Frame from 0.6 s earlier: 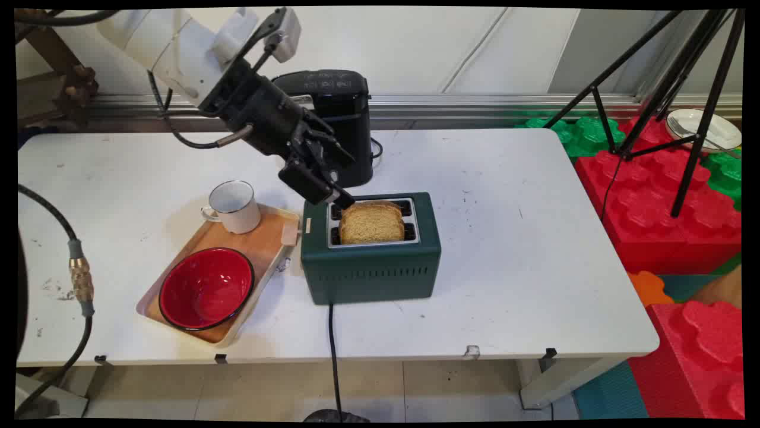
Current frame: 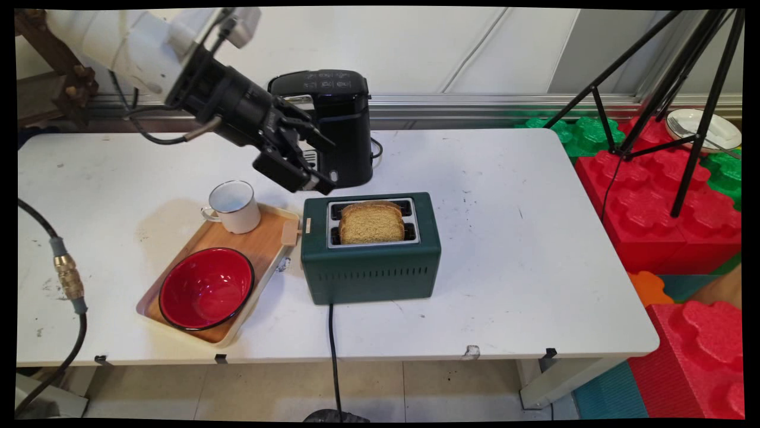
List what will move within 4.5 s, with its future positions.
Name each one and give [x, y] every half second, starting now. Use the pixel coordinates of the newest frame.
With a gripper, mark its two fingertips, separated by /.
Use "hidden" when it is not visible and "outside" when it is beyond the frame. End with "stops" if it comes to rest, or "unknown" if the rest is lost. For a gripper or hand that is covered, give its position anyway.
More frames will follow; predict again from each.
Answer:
beige toaster lever: [290, 233] [290, 233] [290, 233] [290, 233] [290, 233] [290, 233] [290, 233] [291, 238] [292, 245] [293, 250]
black robot gripper: [329, 189]/[334, 147] [306, 192]/[310, 151] [282, 196]/[286, 154] [273, 200]/[275, 178] [267, 202]/[270, 197] [273, 210]/[276, 204] [286, 218]/[288, 213] [290, 226]/[293, 221] [294, 235]/[296, 230] [297, 243]/[299, 237]

